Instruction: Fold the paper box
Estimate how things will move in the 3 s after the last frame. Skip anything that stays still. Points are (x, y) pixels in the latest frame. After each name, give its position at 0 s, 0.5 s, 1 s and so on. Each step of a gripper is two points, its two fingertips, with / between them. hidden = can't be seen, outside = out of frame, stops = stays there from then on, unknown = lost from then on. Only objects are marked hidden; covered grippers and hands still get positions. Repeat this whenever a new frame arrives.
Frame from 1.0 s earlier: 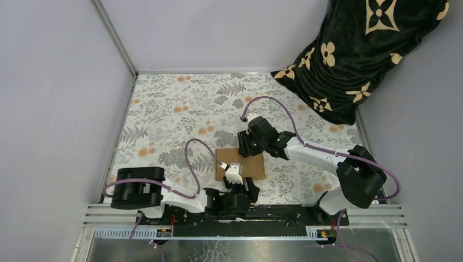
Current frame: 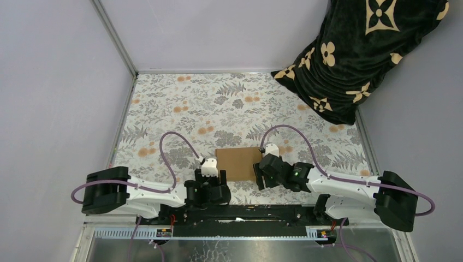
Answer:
brown cardboard box: (239, 164) (242, 153) (241, 148) stops
robot's left gripper: (210, 181)/(225, 182) (210, 169)/(225, 168) (209, 168)/(226, 168) (195, 125)/(215, 121) (163, 135)/(182, 129) (164, 129)/(182, 126) (163, 125)/(182, 123)
robot's right gripper: (257, 182)/(272, 177) (253, 169)/(268, 166) (256, 163)/(275, 160) (249, 116)/(269, 111) (298, 126)/(318, 129) (306, 132)/(326, 136) (304, 129)/(323, 132)

